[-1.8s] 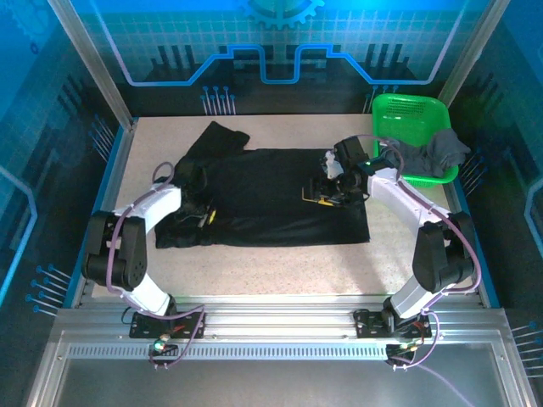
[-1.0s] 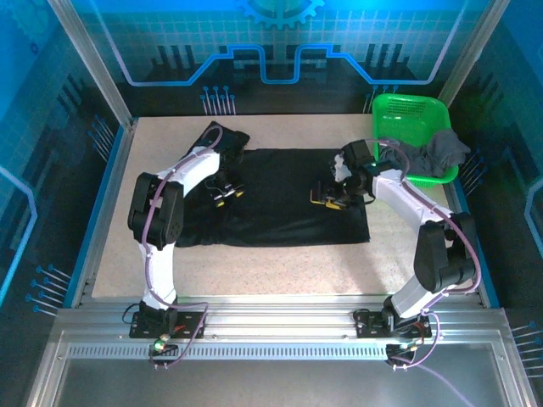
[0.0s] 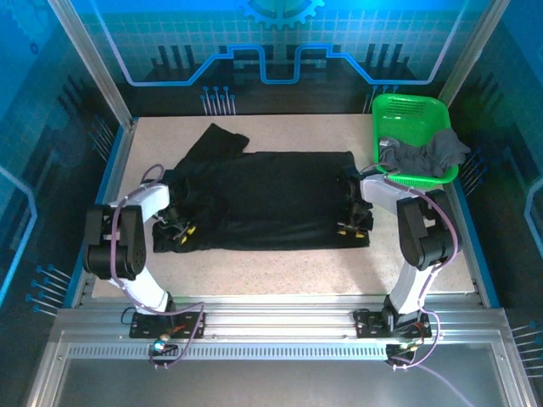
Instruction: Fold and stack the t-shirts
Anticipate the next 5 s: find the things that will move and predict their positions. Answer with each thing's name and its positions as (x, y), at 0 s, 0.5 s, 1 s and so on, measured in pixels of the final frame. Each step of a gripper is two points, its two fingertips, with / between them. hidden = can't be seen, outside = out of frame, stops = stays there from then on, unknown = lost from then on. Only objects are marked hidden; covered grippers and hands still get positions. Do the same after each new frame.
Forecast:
black t-shirt: (261, 197) (263, 215) (263, 215) (263, 215) (263, 215) (263, 215) (263, 215) (263, 215) (263, 216) (265, 216) (264, 227)
robot's left gripper: (183, 240)/(188, 235) (172, 257)/(179, 251) (187, 159)/(196, 149) (198, 139)/(208, 129) (210, 144)/(220, 137) (211, 147)/(211, 147) (209, 138)/(209, 138) (211, 143)/(211, 143) (209, 142)/(209, 142) (197, 160)/(198, 159) (176, 194)/(176, 194)
robot's right gripper: (346, 233)/(357, 235) (349, 255)/(363, 257) (324, 175)/(341, 178) (319, 171)/(335, 175) (324, 179)/(340, 184) (332, 174)/(346, 179) (340, 163)/(354, 167) (348, 171)/(360, 175) (354, 174)/(354, 174) (350, 165)/(351, 165) (359, 196)/(359, 196)

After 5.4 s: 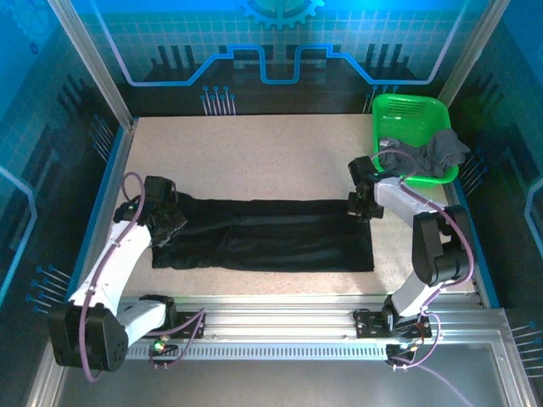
black t-shirt: (263, 234) (262, 236) (263, 237) (264, 238) (264, 240) (264, 240) (263, 236) (258, 210) stops
robot's left gripper: (174, 229)/(174, 228) (171, 240)/(171, 239) (170, 258)/(176, 252) (166, 229)/(176, 217) (162, 213)/(171, 202) (169, 210)/(177, 202) (161, 210)/(161, 209) (160, 186)/(161, 186) (172, 187)/(179, 180) (205, 203)/(214, 197) (217, 212)/(217, 212)
robot's right gripper: (362, 214)/(362, 214) (363, 215)/(363, 215) (365, 222)/(376, 225) (359, 218)/(370, 222) (373, 240)/(374, 240) (365, 219)/(374, 222) (361, 221)/(368, 223) (348, 188)/(355, 190) (330, 178)/(344, 180) (285, 190)/(301, 191) (285, 189)/(300, 190)

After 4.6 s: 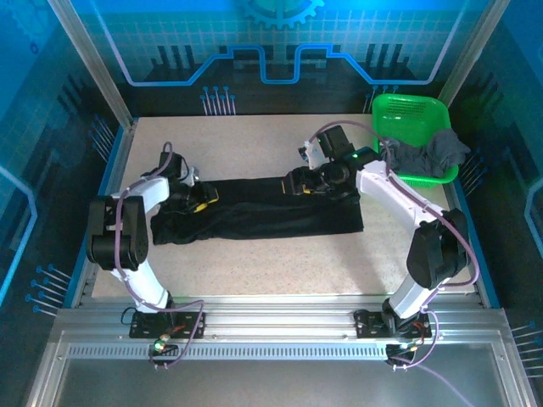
robot's left gripper: (207, 205)/(216, 199) (218, 212)/(219, 211) (227, 236)/(231, 233) (224, 221)/(231, 216) (240, 232)/(244, 229) (223, 218)/(230, 212) (177, 224)/(185, 216) (176, 230)/(185, 223) (180, 223)/(180, 223) (176, 209)/(176, 209) (173, 204)/(174, 204)
robot's right gripper: (285, 189)/(301, 190) (285, 189)/(300, 190) (289, 195)/(304, 196) (290, 198)/(305, 200) (291, 198)/(306, 199) (286, 195)/(300, 197) (278, 195)/(291, 196) stops

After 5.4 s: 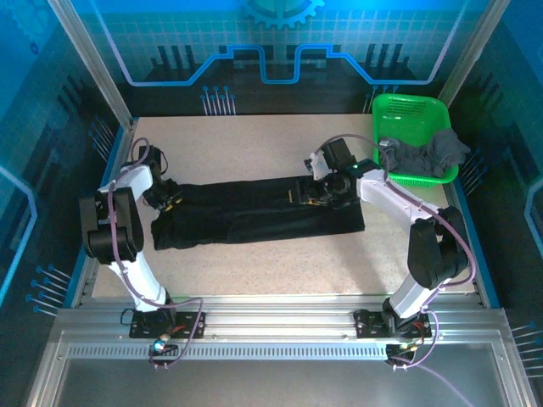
black t-shirt: (257, 212) (257, 212) (271, 201) (294, 201) stops
robot's left gripper: (171, 206)/(176, 202) (186, 214)/(193, 207) (203, 201)/(208, 196) (262, 152)/(266, 146) (275, 136)/(281, 124) (254, 183)/(265, 170) (262, 279)/(275, 271) (269, 278)/(269, 277) (269, 288)/(269, 287) (273, 250)/(274, 250) (260, 280)/(273, 271)
robot's right gripper: (292, 199)/(304, 200) (332, 187)/(336, 187) (345, 207)/(350, 207) (321, 259)/(328, 259) (295, 240)/(309, 245) (340, 253)/(357, 261) (332, 269)/(344, 272) (335, 271)/(335, 272) (334, 277)/(334, 277) (334, 253)/(334, 253) (339, 270)/(339, 270)

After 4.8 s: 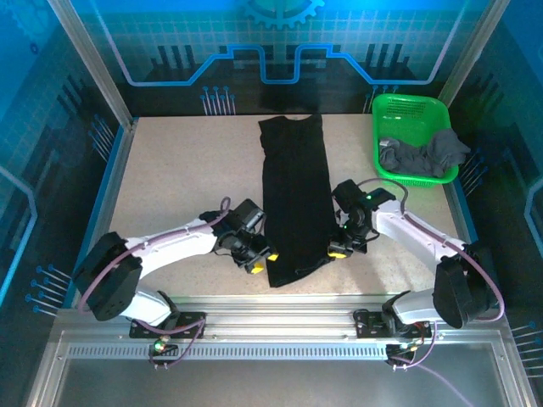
black t-shirt: (298, 198) (299, 203) (300, 203) (298, 189) (297, 182) (297, 176) (296, 169) (296, 169) (296, 169) (295, 181) (293, 214)
robot's left gripper: (263, 267)/(273, 259) (265, 287)/(276, 280) (277, 282)/(279, 281) (274, 253)/(274, 253) (274, 192)/(275, 192) (272, 167)/(272, 166) (258, 184)/(268, 173) (265, 225)/(272, 212) (274, 210)/(274, 209) (263, 225)/(264, 225) (262, 256)/(262, 255)
robot's right gripper: (333, 254)/(333, 254) (340, 275)/(341, 276) (339, 273)/(339, 273) (333, 247)/(333, 247) (324, 190)/(325, 190) (319, 165)/(319, 165) (319, 163)/(333, 170) (325, 209)/(338, 218) (327, 207)/(329, 208) (325, 228)/(325, 228) (333, 259)/(333, 259)

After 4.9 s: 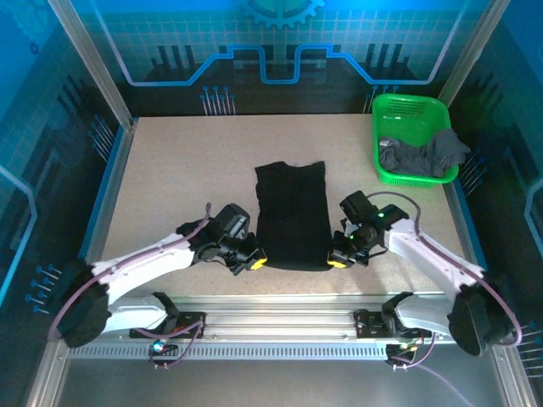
black t-shirt: (293, 218) (292, 199) (292, 193) (293, 188) (293, 187) (268, 172) (210, 147) (179, 136) (172, 137) stops
robot's left gripper: (263, 262)/(264, 261) (260, 204)/(261, 204) (265, 160)/(271, 151) (277, 210)/(287, 195) (307, 224)/(315, 204) (305, 196)/(305, 195) (221, 162)/(221, 161) (191, 151)/(191, 150) (177, 144)/(185, 118) (159, 196)/(184, 176) (167, 207)/(196, 201)
robot's right gripper: (332, 262)/(332, 262) (332, 212)/(332, 212) (322, 160)/(331, 166) (330, 179)/(343, 187) (349, 201)/(362, 212) (348, 204)/(359, 214) (324, 191)/(336, 198) (317, 182)/(328, 189) (311, 150)/(332, 163) (358, 154)/(390, 164) (361, 204)/(391, 204)

